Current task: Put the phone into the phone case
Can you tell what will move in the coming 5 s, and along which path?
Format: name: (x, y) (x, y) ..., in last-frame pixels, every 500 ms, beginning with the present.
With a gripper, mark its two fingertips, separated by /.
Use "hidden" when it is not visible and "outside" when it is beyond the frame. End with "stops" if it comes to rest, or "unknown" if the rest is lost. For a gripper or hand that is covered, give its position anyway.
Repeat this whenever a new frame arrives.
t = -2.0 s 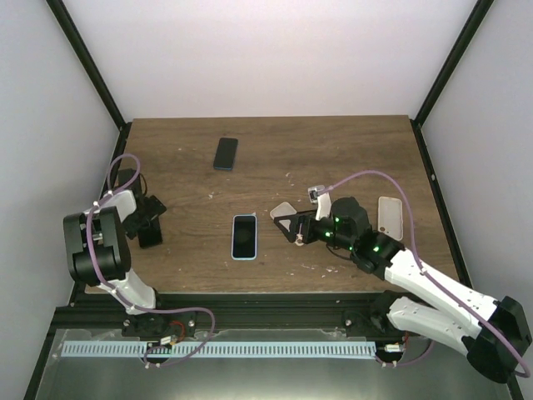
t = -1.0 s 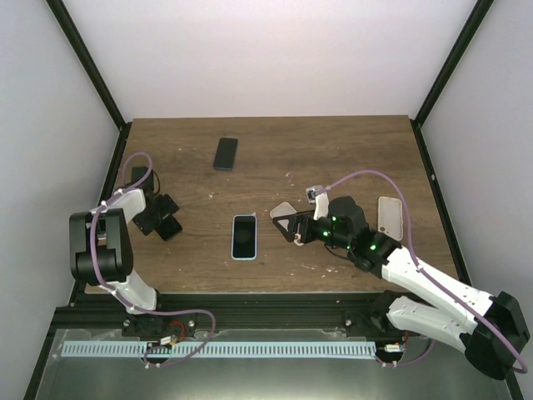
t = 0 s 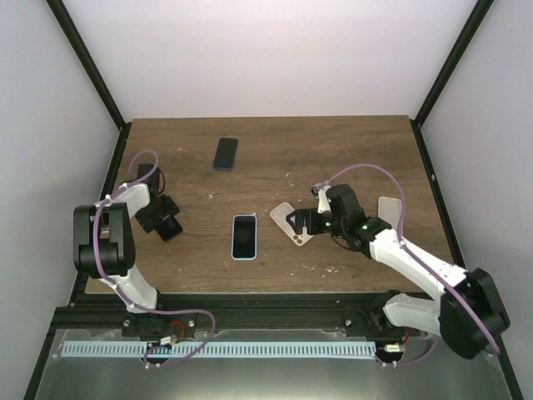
black phone: (162, 220) (173, 220) (177, 220) (177, 220) (177, 220) (177, 220) (183, 222) (190, 224) stops
robot's left gripper: (154, 227)/(172, 214) (161, 228)/(178, 218) (165, 231)/(185, 219) (160, 227)/(183, 210) (165, 228)/(184, 213) (166, 228)/(186, 212) (167, 227)/(184, 214) (179, 231)/(198, 222) (175, 228)/(199, 212) (181, 228)/(201, 212) (181, 232)/(203, 215)
robot's right gripper: (287, 218)/(313, 215) (292, 221)/(309, 218) (299, 224)/(309, 223) (290, 233)/(300, 232) (288, 240)/(296, 239) (289, 238)/(299, 237) (291, 237)/(299, 236) (293, 244)/(301, 243) (288, 229)/(298, 228) stops

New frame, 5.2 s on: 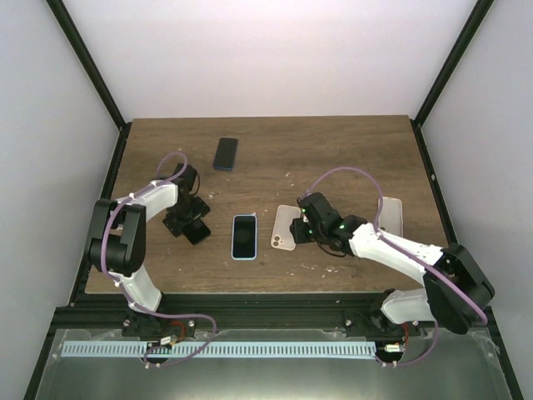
black phone: (191, 224) (191, 224) (191, 225) (190, 226) (188, 228) (190, 232) (216, 234) (247, 234) (271, 235) (275, 239) (275, 240)
pink phone case: (286, 227) (286, 227) (286, 227) (286, 227) (286, 227) (286, 227) (280, 234) (274, 242) stops
robot's left gripper: (182, 232)/(202, 215) (181, 232)/(202, 216) (179, 234)/(200, 218) (180, 233)/(199, 219) (178, 236)/(197, 224) (180, 237)/(200, 227) (205, 235)/(227, 228) (235, 237)/(258, 233) (262, 237)/(285, 234) (264, 242)/(286, 238) (264, 241)/(286, 238)
robot's right gripper: (291, 229)/(301, 228) (291, 228)/(301, 227) (292, 228)/(302, 227) (292, 227)/(302, 226) (296, 224)/(307, 223) (292, 227)/(300, 227) (286, 240)/(290, 240) (281, 244)/(293, 244) (292, 235)/(318, 236) (293, 235)/(321, 237) (294, 236)/(322, 237)

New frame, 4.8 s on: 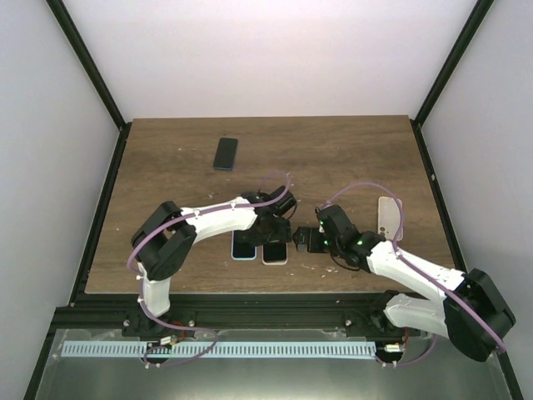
robot's left gripper: (264, 242)/(286, 239) (261, 240)/(287, 237) (260, 232)/(279, 229) (254, 225)/(270, 222) (258, 224)/(272, 223) (263, 226)/(276, 224) (264, 227)/(274, 226) (266, 226)/(273, 225) (257, 231)/(270, 229) (261, 235)/(268, 233) (264, 235)/(267, 234)
robot's right gripper: (294, 236)/(322, 238) (295, 234)/(323, 236) (294, 237)/(314, 238) (286, 240)/(297, 241) (283, 236)/(292, 238) (282, 234)/(290, 235) (280, 232)/(288, 232) (280, 232)/(288, 232) (277, 227)/(287, 226) (280, 234)/(289, 235) (279, 237)/(286, 238)

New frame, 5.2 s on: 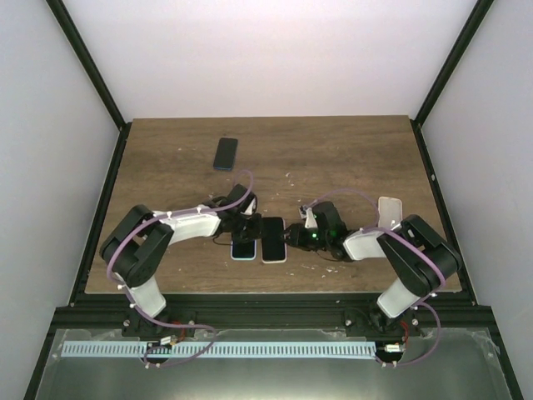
black phone: (273, 239) (270, 241) (270, 242) (272, 242) (272, 242) (270, 243) (268, 234) (267, 223) (267, 223) stops
pink phone case: (273, 240) (270, 241) (270, 242) (272, 242) (273, 242) (271, 244) (269, 235) (268, 224) (267, 224) stops
robot's left gripper: (262, 236)/(266, 235) (261, 238)/(265, 237) (259, 240)/(263, 238) (262, 240)/(265, 239) (263, 240)/(265, 239) (262, 241)/(265, 240) (252, 231)/(267, 225) (237, 210)/(246, 207) (247, 209)/(250, 206) (250, 208)/(250, 208) (248, 214)/(252, 210)
robot's right gripper: (278, 236)/(285, 239) (278, 236)/(284, 240) (277, 236)/(282, 241) (278, 237)/(286, 241) (276, 237)/(285, 242) (276, 239)/(279, 242) (271, 227)/(273, 228) (276, 217)/(276, 217) stops

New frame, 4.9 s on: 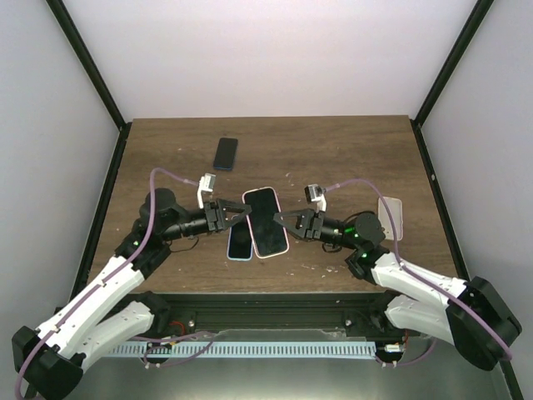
black phone: (266, 222) (265, 206) (264, 199) (265, 207) (266, 221) (269, 229) (269, 236) (268, 237) (271, 234) (278, 236) (280, 239)
pink phone case: (266, 223) (265, 206) (264, 200) (265, 207) (266, 221) (269, 229) (269, 236) (268, 237) (271, 234) (278, 236) (280, 239)
robot's left gripper: (248, 213)/(252, 210) (250, 228)/(252, 223) (255, 228)/(256, 227) (251, 232)/(255, 227) (256, 226)/(258, 225) (261, 231)/(261, 231) (260, 239)/(260, 239) (260, 239)/(261, 239) (262, 234)/(263, 233) (273, 236)/(275, 235) (268, 239)/(279, 234)
robot's right gripper: (275, 216)/(274, 216) (274, 199)/(274, 200) (274, 195)/(273, 196) (274, 205)/(274, 206) (274, 217)/(274, 217) (278, 225)/(279, 225) (275, 214)/(276, 215) (278, 213)/(279, 213) (295, 209)/(309, 214) (300, 214)/(318, 219) (298, 215)/(320, 220)

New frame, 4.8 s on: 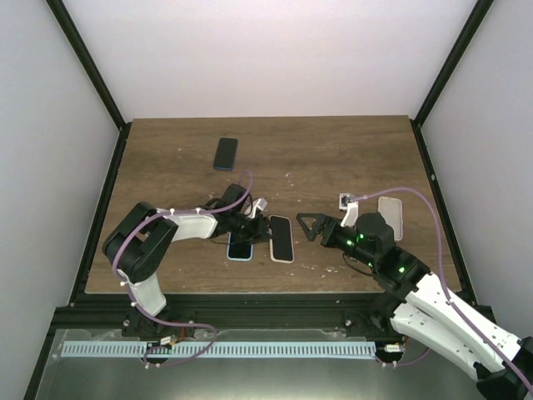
beige phone case: (390, 218) (390, 218) (390, 218) (390, 218) (390, 218) (376, 218) (353, 219) (331, 219) (321, 219) stops
robot's left gripper: (273, 238)/(280, 235) (250, 214)/(271, 211) (222, 210)/(248, 211) (217, 218)/(243, 224) (213, 215)/(240, 222) (210, 214)/(237, 221) (202, 212)/(231, 218) (201, 207)/(231, 210) (208, 177)/(237, 176) (206, 160)/(232, 158) (209, 164)/(234, 163)
robot's right gripper: (298, 215)/(318, 220) (311, 193)/(340, 200) (349, 198)/(363, 202) (376, 205)/(386, 208) (376, 213)/(382, 215) (368, 209)/(369, 210) (320, 211)/(320, 211) (302, 212)/(313, 215) (296, 194)/(322, 198) stops

